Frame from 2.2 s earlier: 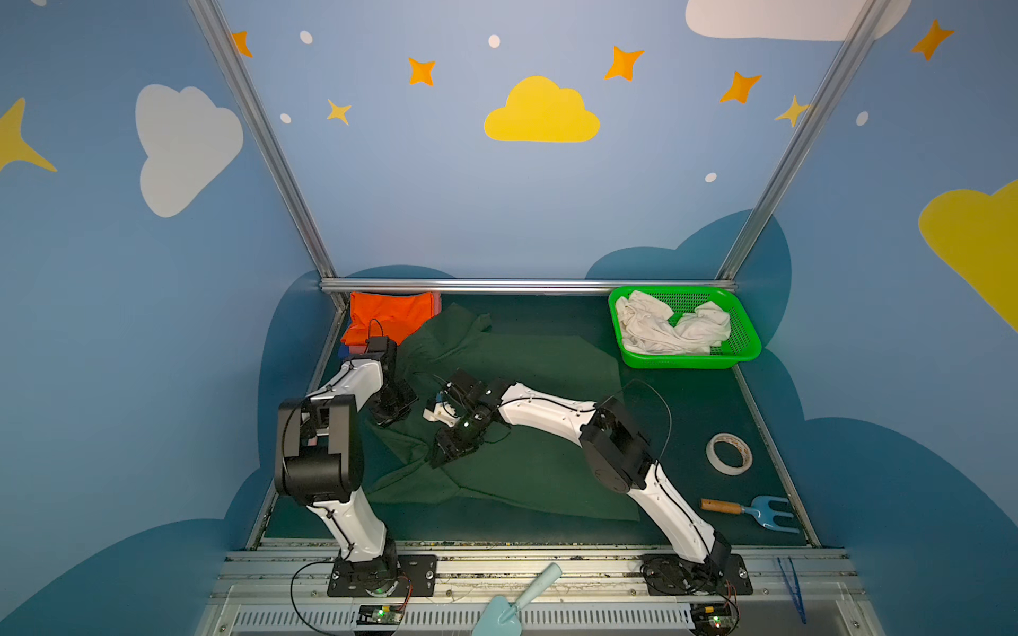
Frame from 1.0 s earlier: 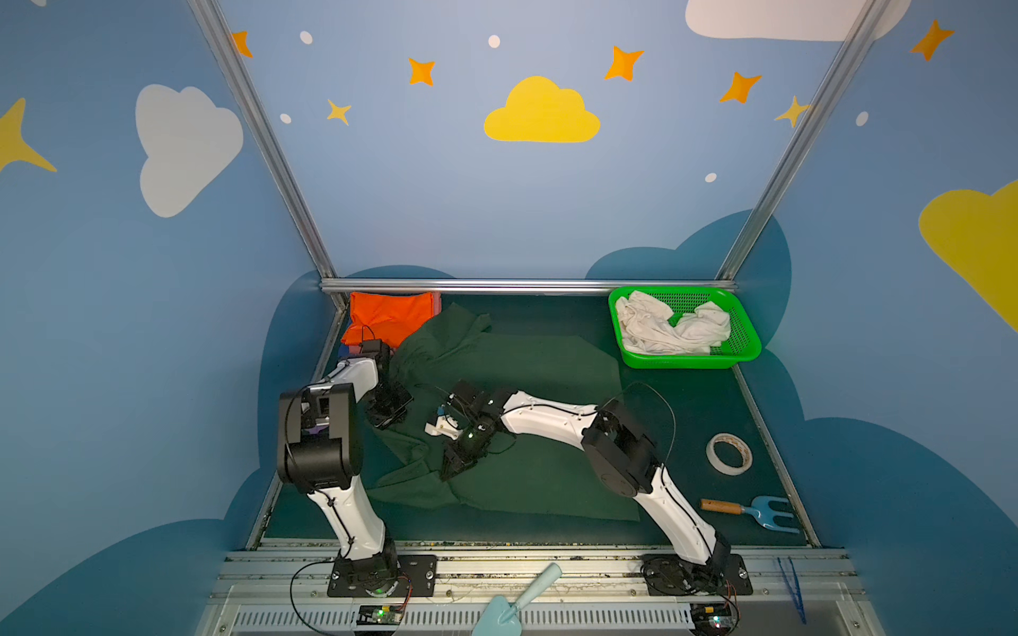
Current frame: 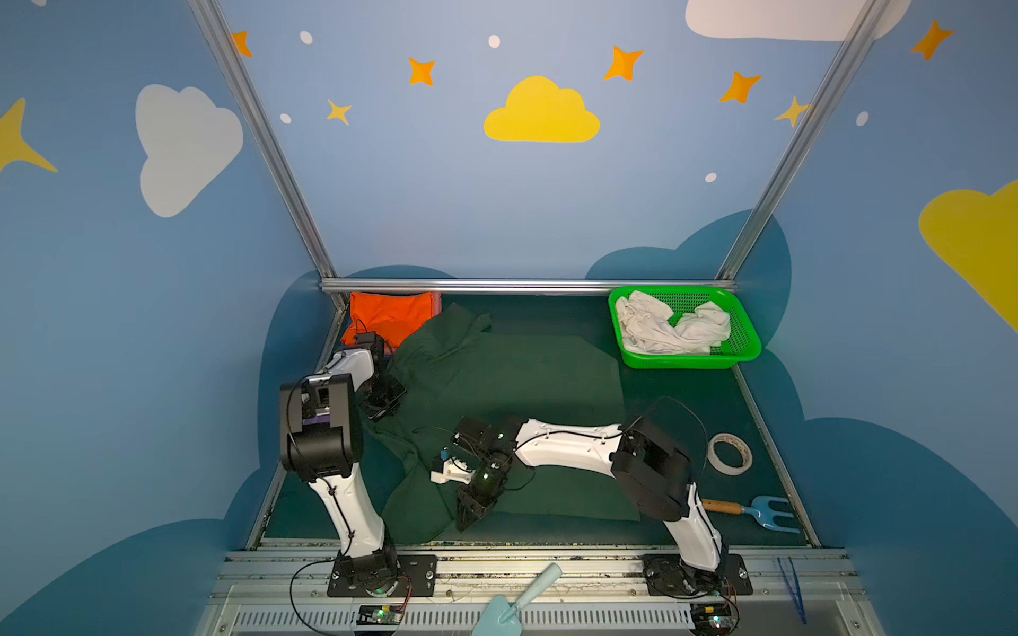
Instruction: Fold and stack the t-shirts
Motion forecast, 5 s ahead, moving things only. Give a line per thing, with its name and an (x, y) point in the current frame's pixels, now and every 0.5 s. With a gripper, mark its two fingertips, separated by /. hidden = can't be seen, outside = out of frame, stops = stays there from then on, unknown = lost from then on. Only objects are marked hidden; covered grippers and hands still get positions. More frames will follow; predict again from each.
left gripper: (387, 412)/(393, 407) (394, 425)/(407, 420) (402, 438)/(421, 433) (407, 451)/(430, 445) (396, 461)/(415, 452) (382, 469)/(399, 457) (367, 449)/(382, 438) (378, 377)/(398, 364) (400, 334)/(422, 324) (413, 331)/(436, 324) (421, 331)/(436, 327)
right gripper: (458, 525)/(463, 529) (488, 489)/(495, 493) (517, 454)/(527, 457) (543, 425)/(554, 427) (553, 418)/(565, 422) (559, 414)/(572, 419) (569, 411)/(584, 416) (580, 363)/(598, 368) (592, 355)/(611, 359) stops

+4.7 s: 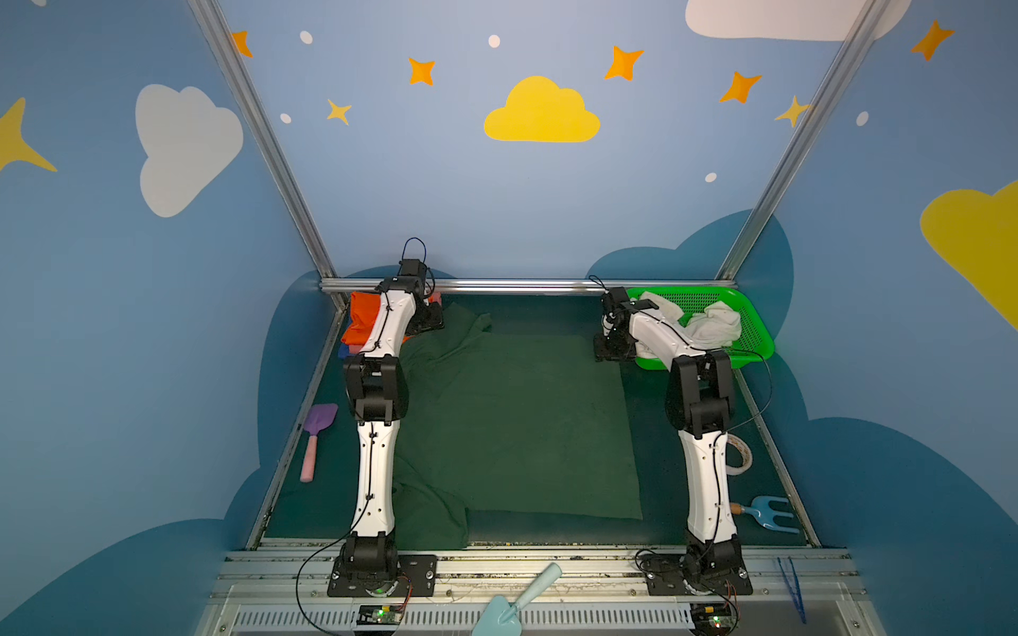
left gripper: (417, 332)/(441, 326) (423, 331)/(434, 327) (424, 330)/(430, 327) (421, 331)/(427, 328) (415, 349)/(422, 345) (409, 367)/(415, 364) (407, 338)/(428, 329) (418, 335)/(440, 327) (426, 330)/(447, 323) (434, 333)/(441, 329) (433, 339)/(439, 336)
right gripper: (596, 359)/(619, 361) (600, 356)/(610, 357) (602, 355)/(608, 357) (605, 361)/(611, 362) (608, 375)/(614, 377) (610, 390)/(617, 391) (609, 372)/(630, 375) (606, 369)/(627, 375) (605, 372)/(625, 378) stops

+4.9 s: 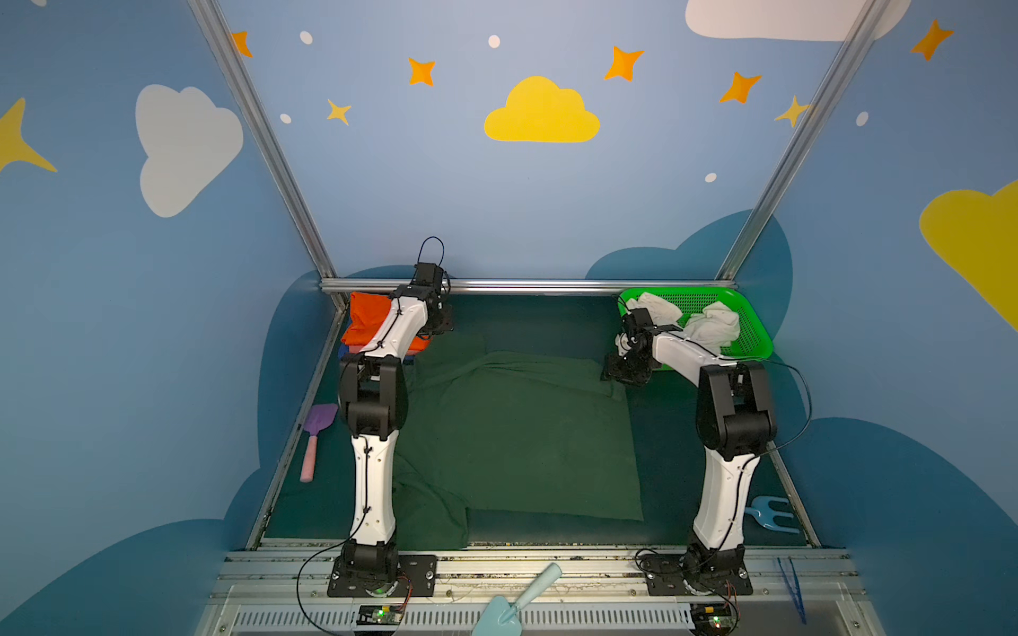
left gripper: (434, 334)/(441, 331) (424, 375)/(430, 373) (435, 407)/(441, 406) (449, 435)/(456, 437) (441, 442)/(463, 445) (439, 440)/(461, 444) stops
right gripper: (604, 378)/(624, 385) (610, 382)/(618, 386) (611, 383)/(617, 386) (610, 377)/(625, 383) (606, 369)/(627, 377) (611, 374)/(630, 378) (609, 380)/(625, 383) (605, 404)/(616, 406) (604, 417)/(620, 418) (602, 397)/(621, 398) (611, 390)/(633, 391)

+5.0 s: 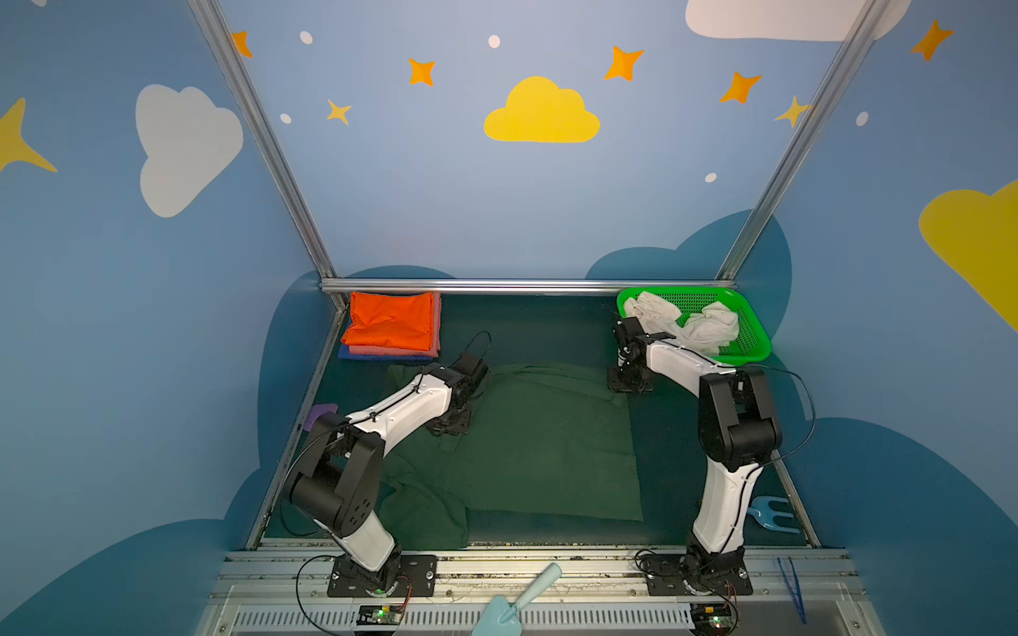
left gripper: (439, 434)/(461, 436) (439, 434)/(461, 436) (439, 434)/(461, 436) (439, 434)/(461, 436) (440, 434)/(462, 436) (442, 434)/(464, 436) (442, 434)/(464, 436) (442, 434)/(464, 436) (435, 429)/(459, 428) (429, 423)/(454, 419) (414, 413)/(439, 405)
right gripper: (611, 390)/(633, 391) (612, 383)/(631, 386) (612, 379)/(622, 382) (610, 377)/(618, 379) (608, 403)/(616, 404) (612, 408)/(627, 411) (610, 394)/(629, 399) (611, 391)/(630, 396) (605, 394)/(625, 396) (601, 402)/(622, 402) (606, 422)/(624, 420)

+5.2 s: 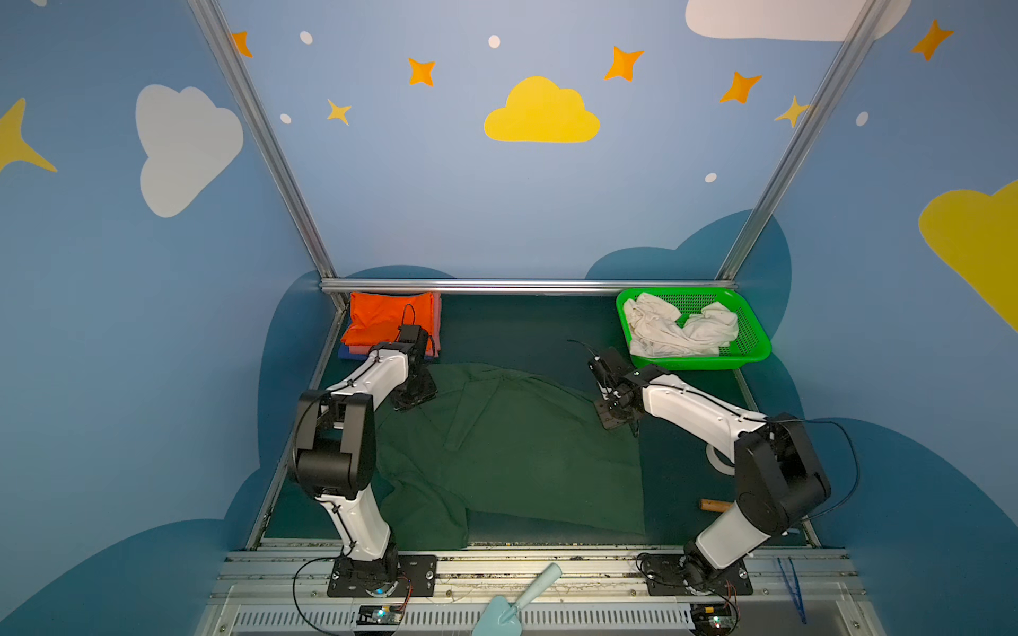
left gripper: (406, 409)/(429, 399) (405, 398)/(422, 389) (402, 385)/(411, 378) (393, 372)/(400, 366) (390, 372)/(396, 367) (393, 369)/(412, 357) (415, 391)/(438, 381) (429, 406)/(454, 397) (437, 402)/(461, 393) (445, 401)/(456, 397) (448, 402)/(456, 399)
right gripper: (608, 426)/(624, 423) (609, 425)/(617, 424) (611, 427)/(617, 425) (613, 430)/(620, 429) (617, 455)/(624, 452) (600, 437)/(619, 432) (588, 407)/(611, 406) (586, 396)/(609, 397) stops

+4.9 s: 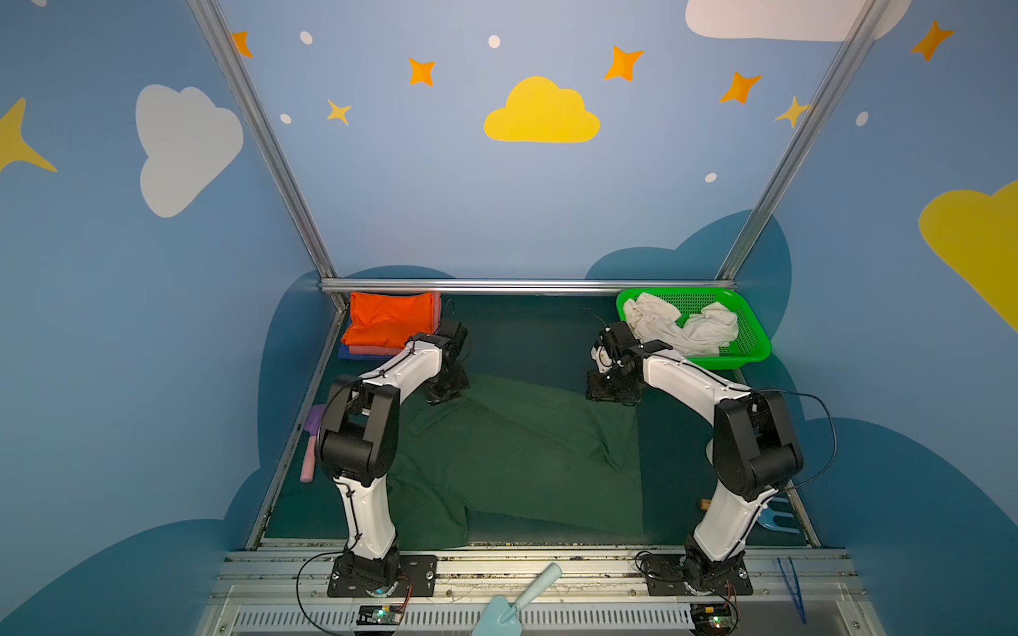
left gripper: (447, 397)/(455, 394) (453, 420)/(461, 417) (466, 437)/(474, 434) (460, 438)/(479, 431) (441, 430)/(465, 419) (401, 407)/(422, 395) (392, 396)/(412, 383) (396, 387)/(406, 380) (395, 372)/(401, 367) (388, 370)/(400, 361) (385, 374)/(402, 361)
right gripper: (589, 397)/(612, 401) (589, 402)/(612, 405) (589, 407)/(612, 410) (590, 408)/(613, 411) (593, 410)/(616, 414) (599, 414)/(620, 419) (607, 418)/(627, 424) (613, 419)/(623, 425) (620, 425)/(627, 430) (624, 431)/(633, 436) (624, 431)/(639, 437)

